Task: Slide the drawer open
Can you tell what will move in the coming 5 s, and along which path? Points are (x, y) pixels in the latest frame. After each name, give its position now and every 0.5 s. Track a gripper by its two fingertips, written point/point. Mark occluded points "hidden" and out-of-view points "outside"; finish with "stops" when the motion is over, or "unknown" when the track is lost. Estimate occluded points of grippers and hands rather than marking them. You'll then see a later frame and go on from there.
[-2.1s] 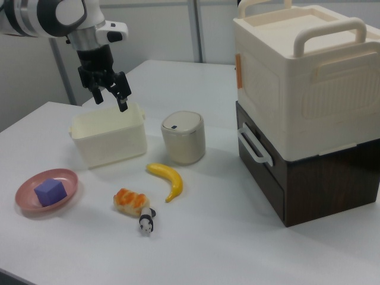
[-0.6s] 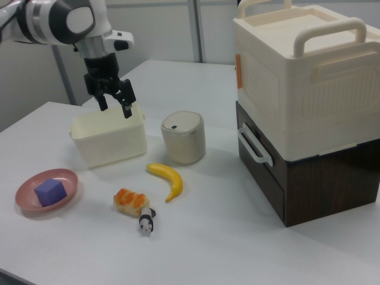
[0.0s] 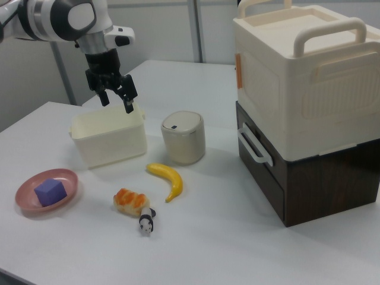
gripper: (130, 112)/(108, 106) (127, 106)/(105, 100) (129, 110)/(107, 104) (174, 114)/(150, 114) (201, 118)/(177, 120) (234, 132)/(210, 137) (245, 138)/(220, 142) (258, 141)/(234, 145) (259, 145)/(234, 149) (258, 151)/(234, 156) (257, 151)/(233, 154)

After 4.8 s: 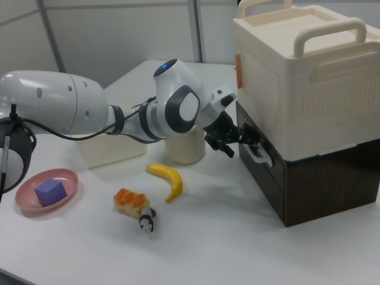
wooden drawer with white handle: (291, 142) (286, 143) (282, 144) (277, 144) (276, 144) (275, 144) (272, 145) (269, 145) (266, 146) (260, 146) (254, 147)
dark wooden cabinet: (309, 158) (307, 158) (305, 158) (302, 159) (302, 159) (301, 159) stops
large cream box with handles: (311, 79) (309, 79) (306, 80) (304, 80) (303, 80) (302, 80) stops
gripper: (258, 151)/(234, 155) (255, 151)/(232, 153) (251, 152)/(229, 152) (240, 150)/(219, 150) (239, 150)/(218, 149) (238, 150)/(218, 149) (238, 150)/(218, 149) (238, 150)/(218, 149) (228, 151)/(208, 150) (221, 149)/(200, 149) (215, 151)/(195, 151)

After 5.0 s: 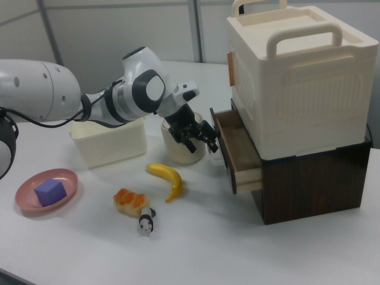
wooden drawer with white handle: (255, 147) (250, 147) (247, 148) (245, 148) stops
gripper: (215, 151)/(195, 151) (210, 152)/(190, 153) (204, 153)/(185, 154) (202, 151)/(182, 150) (199, 144)/(180, 139) (196, 132)/(179, 123) (178, 117)/(164, 101) (153, 119)/(140, 103) (133, 121)/(118, 110) (129, 122)/(112, 116) (135, 118)/(113, 114)

